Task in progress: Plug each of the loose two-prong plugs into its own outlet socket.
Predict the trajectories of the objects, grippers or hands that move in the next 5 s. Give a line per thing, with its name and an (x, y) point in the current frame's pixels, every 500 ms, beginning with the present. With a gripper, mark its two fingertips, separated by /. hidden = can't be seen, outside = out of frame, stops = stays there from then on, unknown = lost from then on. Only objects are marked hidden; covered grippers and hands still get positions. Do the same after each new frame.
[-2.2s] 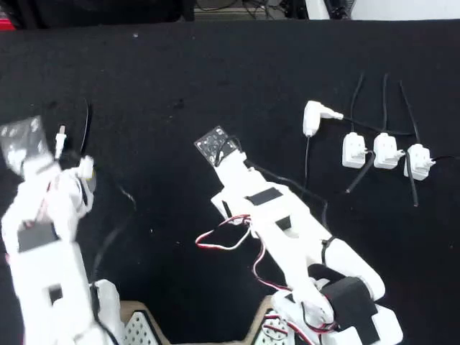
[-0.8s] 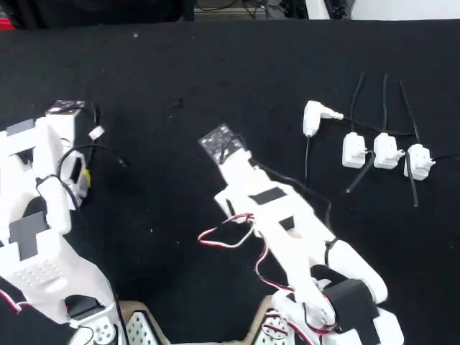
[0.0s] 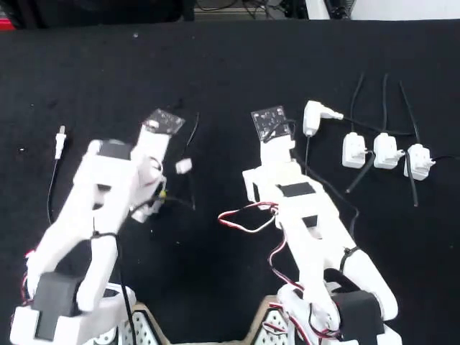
white socket with black cord: (147, 208) (148, 211) (155, 215) (179, 219) (179, 219) (172, 221) (164, 222) (162, 221) (169, 218) (176, 214) (176, 214)
left gripper: (162, 197)/(149, 197) (153, 205)/(142, 204) (153, 209)/(143, 207) (181, 198)/(169, 199) (185, 185)/(174, 188) (168, 201)/(158, 201) (151, 216)/(143, 214) (130, 215)/(121, 211) (102, 187)/(89, 186) (75, 159)/(57, 161) (65, 140)/(50, 144)
right gripper: (263, 175)/(275, 172) (263, 175)/(275, 172) (264, 175)/(275, 172) (268, 174)/(280, 171) (272, 172)/(283, 169) stops

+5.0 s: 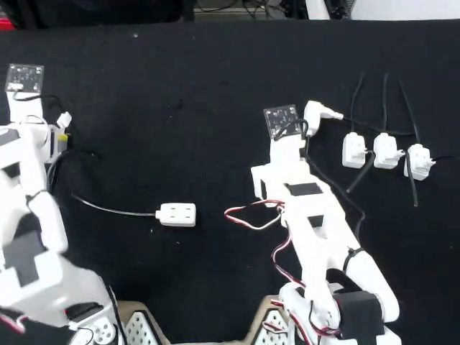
white socket with black cord: (176, 214) (176, 214) (176, 214) (176, 214) (176, 214) (176, 214) (176, 214) (176, 214) (170, 215) (165, 216) (165, 216)
left gripper: (65, 140)/(50, 144) (70, 138)/(55, 142) (62, 138)/(55, 141) (117, 155)/(107, 157) (172, 172)/(158, 174) (227, 188)/(210, 190) (173, 186)/(158, 190) (150, 185)/(137, 191) stops
right gripper: (272, 172)/(283, 170) (272, 172)/(283, 170) (272, 172)/(283, 170) (280, 182)/(293, 179) (289, 191)/(303, 188) (298, 200)/(313, 198) (241, 218)/(256, 212) (212, 229)/(229, 219) (200, 227)/(215, 218) (206, 217)/(217, 209) (224, 207)/(233, 199)

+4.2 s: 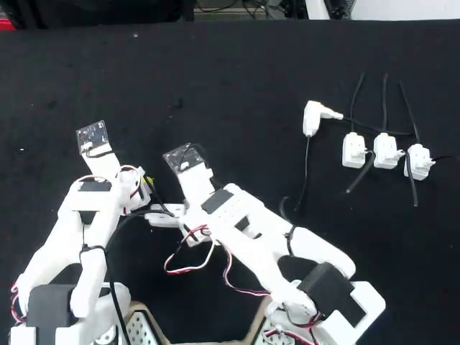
white two-prong plug with black cord: hidden hidden hidden hidden hidden (236, 205) (236, 202) (230, 215) hidden hidden hidden
left gripper: (151, 187)/(139, 194) (151, 187)/(139, 194) (151, 187)/(139, 194) (151, 187)/(139, 194) (151, 187)/(139, 194) (151, 187)/(139, 194) (151, 187)/(139, 194) (151, 187)/(139, 194) (149, 184)/(136, 192) (147, 182)/(133, 190) (146, 174)/(122, 188)
right gripper: (195, 224)/(207, 216) (213, 213)/(223, 205) (231, 203)/(239, 195) (235, 203)/(243, 195) (230, 211)/(237, 203) (234, 209)/(241, 201) (234, 207)/(241, 199) (227, 218)/(234, 211) (221, 220)/(228, 212) (214, 222)/(221, 214) (179, 224)/(187, 216)

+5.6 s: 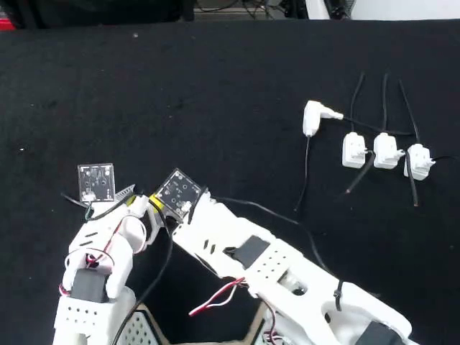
white socket with black cord: (165, 216) (165, 216) (165, 216) (165, 216) (165, 216) (165, 216) (173, 221) (176, 218) (183, 212) stops
left gripper: (164, 190)/(134, 190) (170, 183)/(134, 189) (171, 183)/(134, 189) (167, 187)/(135, 192) (158, 195)/(136, 199) (149, 203)/(137, 206) (149, 199)/(135, 203) (150, 200)/(136, 204) (162, 212)/(147, 214) (159, 213)/(144, 215) (142, 208)/(127, 212)
right gripper: (178, 224)/(185, 216) (180, 223)/(187, 215) (181, 223)/(189, 215) (182, 223)/(190, 215) (183, 222)/(190, 214) (183, 221)/(190, 213) (186, 234)/(193, 225) (192, 228)/(199, 220) (197, 214)/(205, 206) (203, 205)/(211, 197) (197, 198)/(206, 190)

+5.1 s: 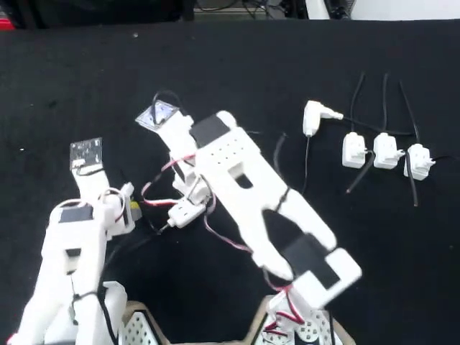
white socket with black cord: (185, 212) (185, 212) (185, 212) (185, 212) (185, 211) (189, 212) (206, 216) stops
white two-prong plug with black cord: (201, 191) (201, 196) (198, 196) (199, 193) (209, 202) (231, 221) hidden (234, 209) (226, 204) (224, 202) (222, 200)
left gripper: (138, 207)/(123, 211) (137, 198)/(121, 204) (137, 196)/(121, 203) (137, 196)/(121, 203) (141, 198)/(125, 205) (159, 210)/(145, 213) (187, 222)/(172, 223) (151, 224)/(136, 226) stops
right gripper: (195, 196)/(205, 189) (196, 200)/(206, 193) (194, 200)/(204, 193) (194, 197)/(204, 191) (204, 207)/(215, 199) (233, 224)/(244, 217) (268, 220)/(279, 214) (229, 213)/(239, 206) (221, 207)/(231, 201) (219, 205)/(229, 198) (217, 202)/(228, 196)

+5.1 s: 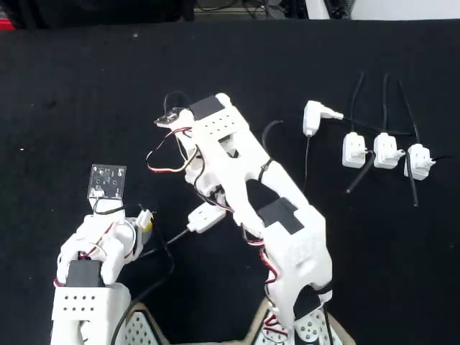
white socket with black cord: (206, 216) (206, 216) (206, 216) (206, 216) (206, 216) (206, 216) (206, 217) (192, 221) (188, 224) (187, 227) (201, 187)
white two-prong plug with black cord: (221, 199) (222, 199) (223, 201) (222, 200) (221, 200) (221, 200) (218, 203) (203, 209) hidden hidden hidden
left gripper: (151, 224)/(137, 227) (151, 224)/(137, 227) (151, 224)/(137, 227) (150, 224)/(136, 227) (150, 224)/(136, 227) (150, 224)/(136, 227) (150, 224)/(136, 227) (135, 212)/(121, 218) (117, 207)/(103, 214) (98, 204)/(84, 212) (98, 204)/(84, 212)
right gripper: (216, 202)/(227, 196) (217, 202)/(227, 196) (218, 204)/(229, 198) (217, 203)/(227, 196) (216, 203)/(227, 196) (216, 203)/(226, 196) (213, 206)/(224, 200) (199, 213)/(209, 206) (196, 222)/(204, 213) (196, 231)/(201, 221) (210, 197)/(216, 188)

